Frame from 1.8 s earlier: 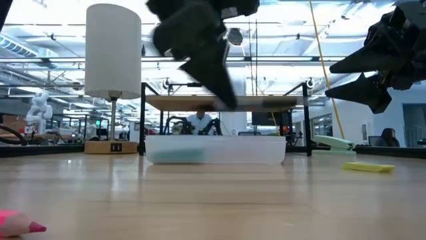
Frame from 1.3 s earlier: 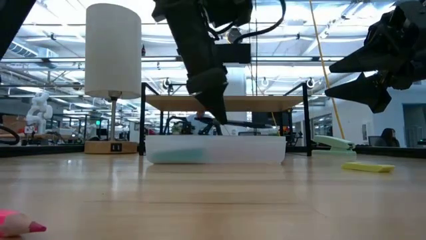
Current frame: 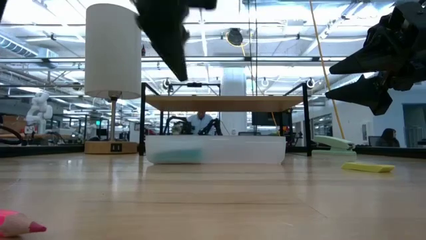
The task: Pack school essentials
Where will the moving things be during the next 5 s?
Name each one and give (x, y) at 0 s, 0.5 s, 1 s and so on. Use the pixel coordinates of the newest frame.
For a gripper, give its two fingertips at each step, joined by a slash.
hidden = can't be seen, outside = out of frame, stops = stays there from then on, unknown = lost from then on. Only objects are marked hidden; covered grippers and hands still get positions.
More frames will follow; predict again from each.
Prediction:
pink pencil: (15, 224) (15, 224) (15, 224) (41, 208) (72, 193) (123, 183) (174, 173) (174, 175) stops
robot's left gripper: (183, 82)/(182, 76) (45, 79)/outside outside outside (112, 191)/(110, 192) (214, 103)/(214, 103) (215, 112)/(215, 112) (216, 97)/(216, 95) (220, 81)/(224, 68) (224, 134)/(229, 133) (186, 154)/(186, 164)

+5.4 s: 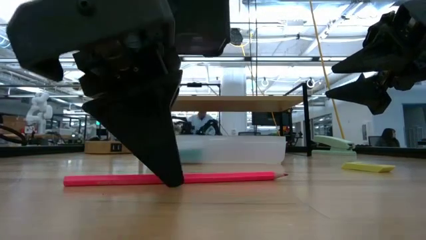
pink pencil: (174, 178) (209, 184) (244, 190) (280, 196) (278, 178) (276, 159) (269, 141) (245, 125) (221, 109) hidden hidden
robot's left gripper: (171, 192)/(170, 200) (179, 174)/(179, 175) (211, 94)/(212, 94) (315, 111)/(335, 99) (298, 217)/(314, 237) (298, 216)/(300, 219) (288, 124)/(291, 124) (240, 79)/(241, 79) (228, 104)/(229, 105) (216, 115)/(217, 115) (216, 122)/(217, 123)
robot's right gripper: (333, 71)/(327, 93) (333, 71)/(327, 93) (333, 73)/(328, 95) (334, 70)/(328, 93) (322, 4)/(301, 34) (324, 31)/(312, 50) (327, 32)/(313, 49) (327, 31)/(313, 48) (328, 36)/(313, 51) (330, 35)/(314, 50) (329, 33)/(314, 49)

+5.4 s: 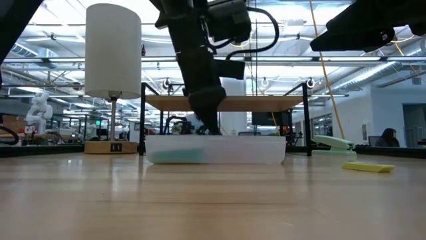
yellow and green crayon box: hidden hidden hidden hidden hidden hidden hidden (6, 157) (4, 157) (4, 153) (2, 139)
robot's left gripper: (213, 127)/(215, 132) (209, 102)/(210, 107) (68, 72)/(54, 74) outside outside (11, 131)/outside (38, 105)/outside outside outside outside outside
robot's right gripper: (329, 34)/(314, 49) (327, 35)/(313, 50) (329, 25)/(314, 50) outside/(314, 36) (337, 1)/(314, 37) (334, 3)/(312, 38) (337, 13)/(315, 46) (337, 15)/(316, 48) (336, 18)/(315, 50) stops

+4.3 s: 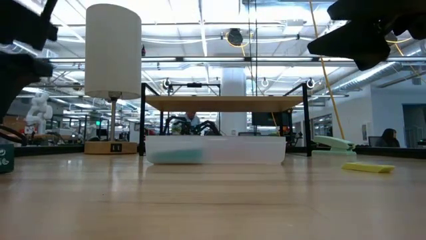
yellow and green crayon box: (5, 159) (3, 144) hidden hidden hidden (191, 92) (215, 114) (240, 136) (240, 136) (240, 136) (236, 140)
robot's left gripper: outside outside outside outside (118, 88)/(111, 81) (208, 98)/(208, 92) (231, 110)/(229, 104) (230, 115)/(227, 106) (228, 93)/(228, 87) (250, 87)/(249, 86) (243, 122)/(243, 123)
robot's right gripper: (330, 21)/(312, 51) (334, 19)/(313, 51) (334, 19)/(313, 51) (333, 17)/(313, 50) (332, 16)/(311, 48) (329, 15)/(308, 46) (326, 30)/(307, 54) (324, 25)/(306, 52) (325, 29)/(307, 54) (318, 23)/(304, 49) (317, 18)/(303, 45)

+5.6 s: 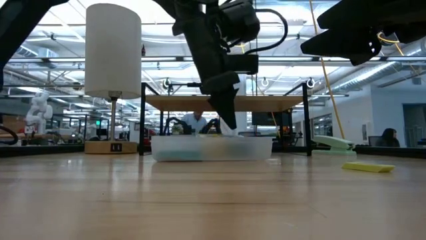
yellow eraser: (368, 167) (368, 167) (368, 167) (368, 167) (368, 167) (368, 167) (379, 151) (394, 157) (403, 164) hidden hidden
robot's left gripper: (233, 126)/(234, 128) (224, 117)/(226, 119) (222, 133)/(223, 135) (238, 114)/(239, 116) (308, 83)/(313, 82) (361, 113)/(377, 116) (372, 153)/(384, 164) (369, 164)/(376, 169) (378, 146)/(398, 148) (391, 123)/outside (410, 166)/outside
robot's right gripper: (320, 29)/(304, 52) (318, 30)/(303, 53) (318, 30)/(303, 52) (317, 29)/(303, 52) (352, 13)/(339, 37) (357, 5)/(346, 28) (356, 6)/(346, 28) (357, 7)/(346, 28) (357, 6)/(346, 28) (356, 11)/(346, 33) (352, 11)/(344, 33)

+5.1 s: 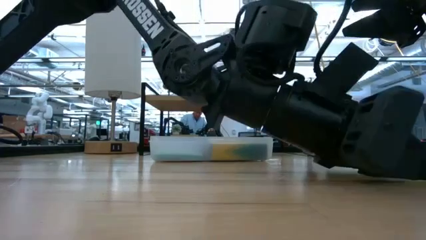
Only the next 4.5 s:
yellow eraser: hidden (419, 168) (362, 132) (277, 83) (222, 110) (205, 122) (188, 135) hidden hidden hidden
robot's left gripper: (417, 171)/outside (414, 185)/outside (356, 112)/(366, 111) (275, 74)/(280, 74) (208, 102)/(212, 104) (184, 129)/(187, 130) (187, 128)/(195, 130) (205, 106)/(214, 103) (214, 71)/(217, 52) (229, 77)/(229, 55)
robot's right gripper: (352, 10)/(344, 32) (353, 8)/(344, 31) (354, 7)/(344, 30) (359, 3)/(348, 28) (364, 6)/(351, 30) (352, 6)/(343, 31) (352, 6)/(343, 31) (346, 26)/(338, 48) (362, 2)/(337, 37) (361, 23)/(328, 56)

